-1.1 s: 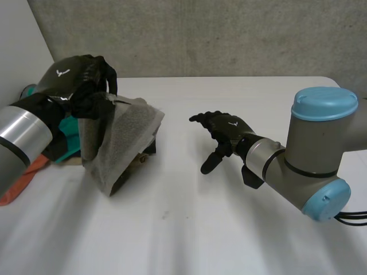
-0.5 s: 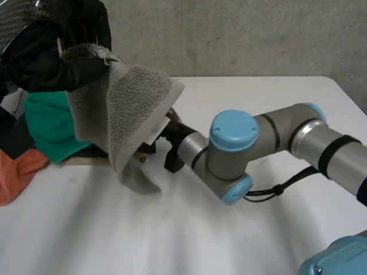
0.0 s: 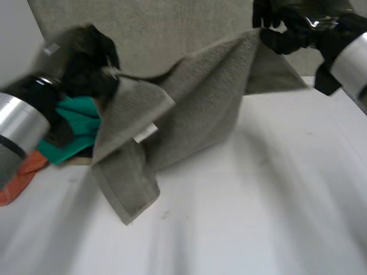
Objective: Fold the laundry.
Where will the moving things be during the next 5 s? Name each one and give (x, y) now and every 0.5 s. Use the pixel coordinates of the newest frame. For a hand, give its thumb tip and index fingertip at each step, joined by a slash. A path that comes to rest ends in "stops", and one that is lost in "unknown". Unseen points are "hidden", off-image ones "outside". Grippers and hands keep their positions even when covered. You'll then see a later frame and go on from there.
grey towel: (181, 115) (222, 180) (206, 186) (206, 186) (206, 186) (206, 186) (206, 186) (206, 186) (206, 186) (206, 186) (218, 171)
green towel: (72, 117) (72, 117) (72, 116) (65, 108) (25, 98) (20, 98) (23, 100) (29, 95) (38, 103) (49, 123) (49, 123)
black garment: (100, 131) (100, 131) (100, 130) (91, 125) (54, 112) (50, 110) (53, 110) (66, 114) (76, 120) (80, 123) (80, 123)
tan garment: (103, 136) (103, 136) (103, 136) (99, 137) (86, 138) (78, 135) (70, 131) (73, 142) (77, 152) (77, 156) (77, 156)
left robot hand: (115, 84)/(117, 71) (176, 177)/(189, 139) (115, 142)/(132, 99) (101, 135)/(107, 117) (43, 125)/(48, 108) (34, 128)/(39, 111) (37, 135)/(42, 117) (43, 127)/(52, 108) (112, 162)/(124, 143) (221, 232)/(235, 215) (179, 159)/(189, 143)
right robot hand: (263, 36)/(256, 26) (279, 156)/(270, 146) (278, 169)/(269, 161) (282, 171)/(274, 163) (281, 167)/(274, 159) (282, 166)/(275, 158) (283, 165)/(276, 157) (281, 173)/(266, 137) (283, 185)/(260, 131) (287, 196)/(264, 142) (291, 154)/(282, 137)

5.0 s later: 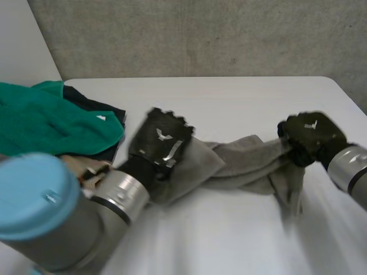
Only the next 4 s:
grey towel: (218, 171) (212, 159) (207, 109) (203, 142) (202, 151) (203, 152) (208, 155) (221, 167) (231, 188)
left robot hand: (179, 159)/(189, 143) (133, 129)/(140, 113) (116, 102)/(123, 87) (125, 181)/(136, 156) (128, 203)/(138, 169) (118, 171)/(123, 155) (109, 168)/(115, 154) (106, 212)/(118, 194) (120, 181)/(134, 163)
right robot hand: (291, 154)/(282, 137) (287, 127)/(274, 115) (287, 97)/(275, 84) (269, 160)/(256, 148) (269, 176)/(256, 157) (275, 189)/(260, 140) (303, 192)/(299, 148) (339, 186)/(328, 166) (342, 176)/(328, 163)

